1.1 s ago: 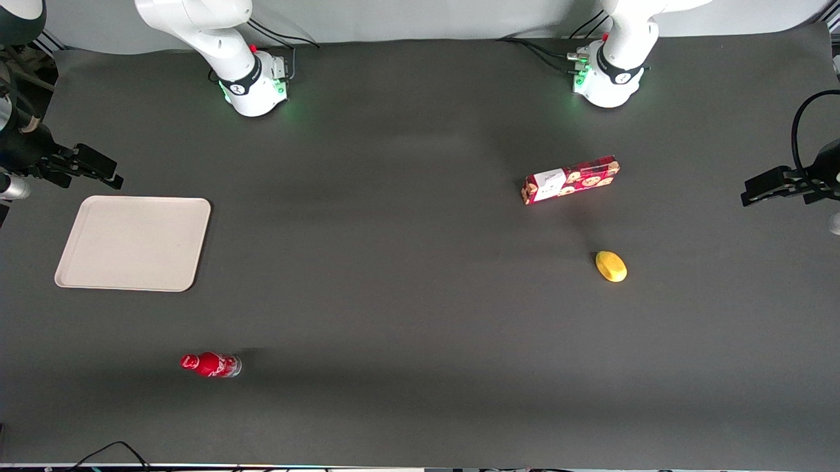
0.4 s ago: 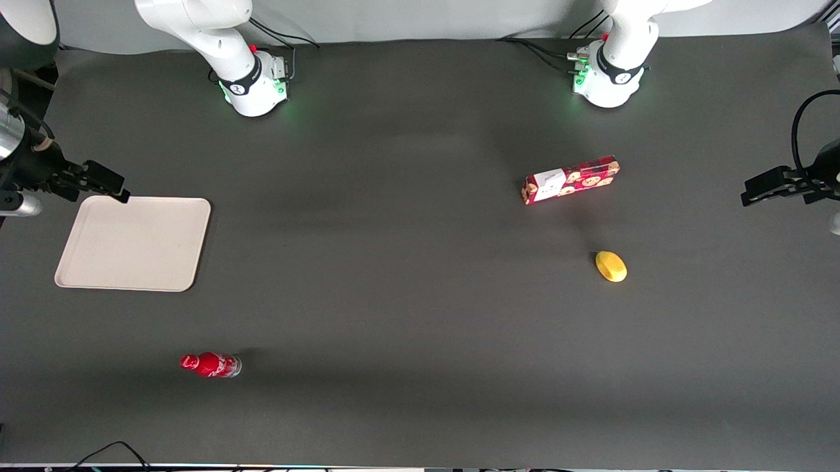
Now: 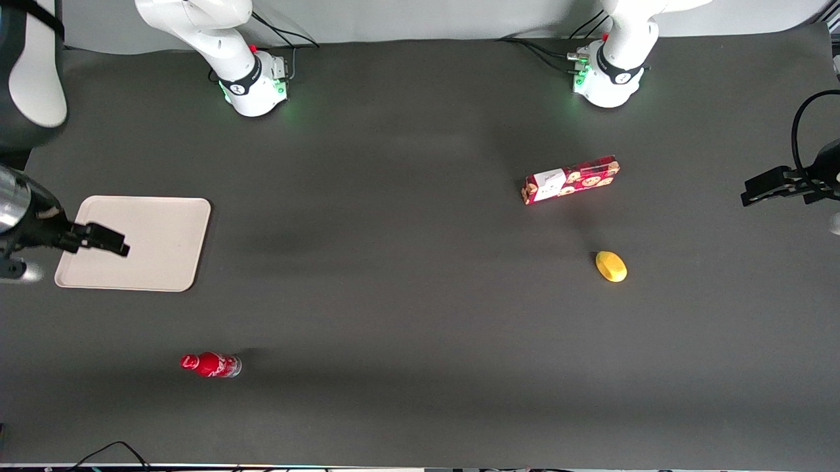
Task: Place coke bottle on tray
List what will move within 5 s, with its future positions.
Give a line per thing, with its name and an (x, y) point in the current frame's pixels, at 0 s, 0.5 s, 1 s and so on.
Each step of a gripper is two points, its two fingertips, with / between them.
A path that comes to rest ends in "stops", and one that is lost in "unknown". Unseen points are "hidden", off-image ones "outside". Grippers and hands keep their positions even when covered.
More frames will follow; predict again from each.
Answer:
red coke bottle: (213, 364) (213, 364) (213, 364) (213, 364) (213, 364) (212, 360) (188, 337) (100, 274) (37, 245) (41, 236) (46, 227)
gripper: (82, 249)/(127, 252) (115, 321)/(159, 322) (153, 359)/(195, 358) (172, 367)/(211, 366) (181, 367)/(210, 366) (190, 367)/(204, 367) (172, 345)/(187, 345) (66, 273)/(84, 275) outside (1, 233)/(17, 232) (16, 221)/(30, 219)

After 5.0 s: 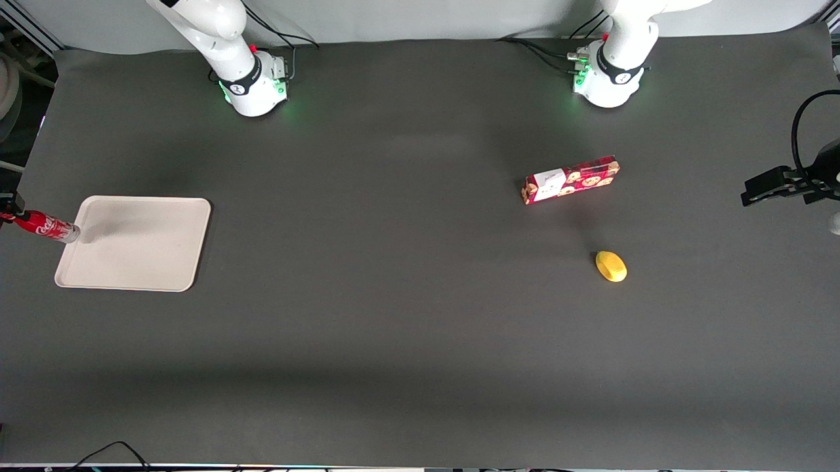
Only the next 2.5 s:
red coke bottle: (46, 227) (59, 232) stops
gripper: (16, 221)/(30, 219) (31, 227)/(44, 225) (21, 229)/(47, 226) outside/(41, 240) (37, 251)/(86, 249) (79, 233)/(127, 234)

